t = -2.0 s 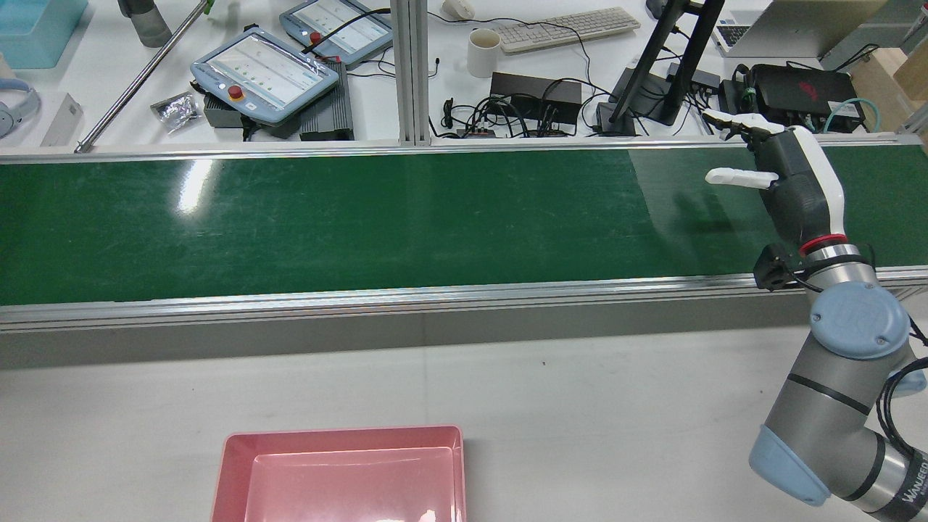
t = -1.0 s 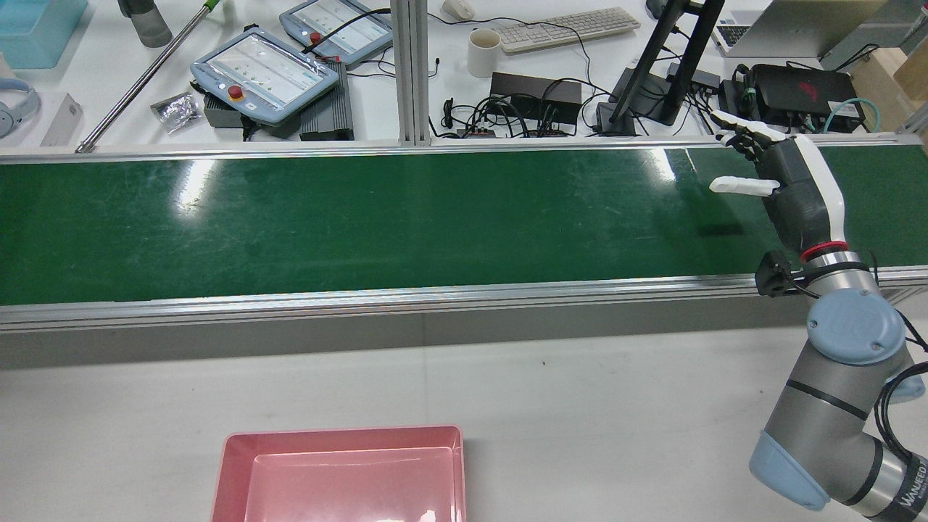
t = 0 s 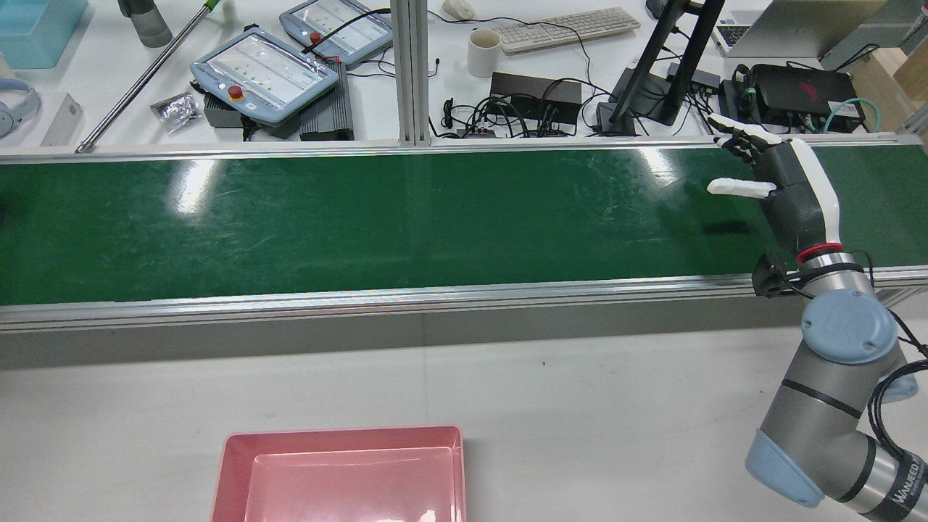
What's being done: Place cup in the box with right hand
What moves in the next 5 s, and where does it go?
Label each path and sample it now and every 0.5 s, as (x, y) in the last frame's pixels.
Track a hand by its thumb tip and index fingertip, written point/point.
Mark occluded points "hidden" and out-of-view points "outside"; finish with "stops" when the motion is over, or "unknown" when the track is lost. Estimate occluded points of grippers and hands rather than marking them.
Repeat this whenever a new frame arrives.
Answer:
blue plastic cup: hidden (3, 197) (30, 193) (65, 190) (106, 189) (147, 188) (187, 186) (227, 185) (265, 184) (304, 183) (342, 182)
five-fingered robot hand: (710, 187)/(710, 119) (709, 187)/(711, 119) (712, 180)/(712, 116) (715, 176)/(713, 115) (713, 178)/(712, 116) (710, 177)/(708, 115) (708, 175)/(706, 115) (706, 174)/(703, 115) (704, 173)/(703, 111) (705, 172)/(706, 104) (706, 166)/(709, 107)

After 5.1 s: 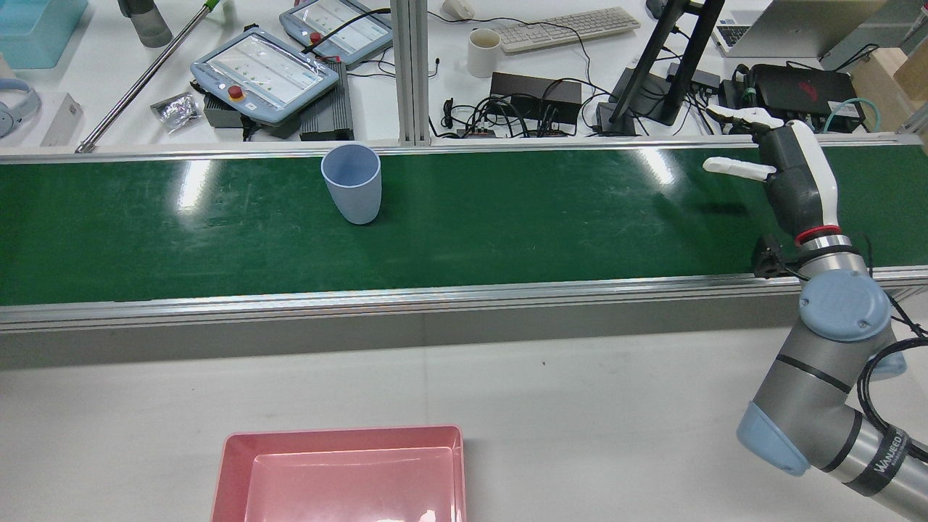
blue plastic cup: (352, 181) (388, 181) (428, 180) (466, 178) (502, 178) (541, 176) (576, 175) (610, 175) (645, 174) (678, 174) (706, 172)
five-fingered robot hand: (706, 164)/(709, 109) (700, 168)/(699, 121) (699, 177)/(693, 126) (692, 180)/(690, 125) (688, 184)/(683, 130) (681, 190)/(675, 137) (680, 192)/(674, 138) (680, 193)/(674, 141) stops

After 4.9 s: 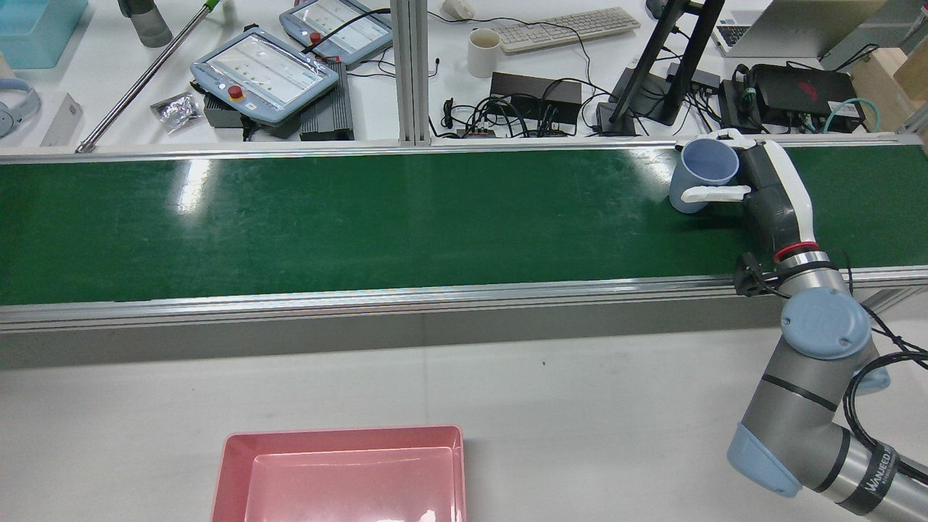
blue plastic cup: (705, 173) (709, 171) (701, 153) (656, 172) (528, 277) (437, 412) (431, 459) (432, 470) (386, 499) (324, 521) (260, 521)
five-fingered robot hand: (684, 196)/(677, 145) (691, 187)/(690, 140) (680, 170)/(676, 116) (631, 201)/(622, 132) (504, 339)/(485, 239) (415, 473)/(400, 371) (420, 508)/(397, 422) (424, 492)/(402, 430) (422, 469)/(402, 429) (426, 441)/(405, 419) (505, 359)/(475, 329)

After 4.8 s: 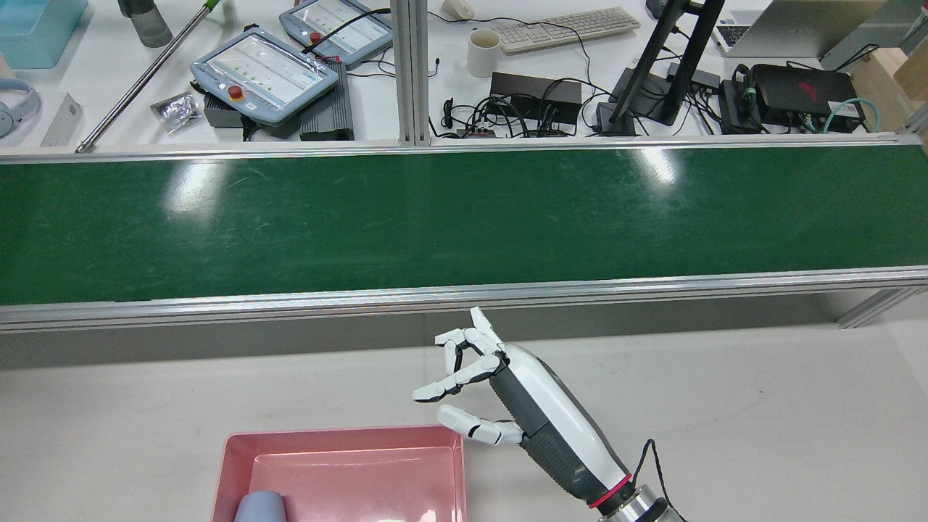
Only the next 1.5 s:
five-fingered robot hand: (441, 413)/(415, 396) (580, 296)/(546, 251) (725, 158)/(690, 123) outside

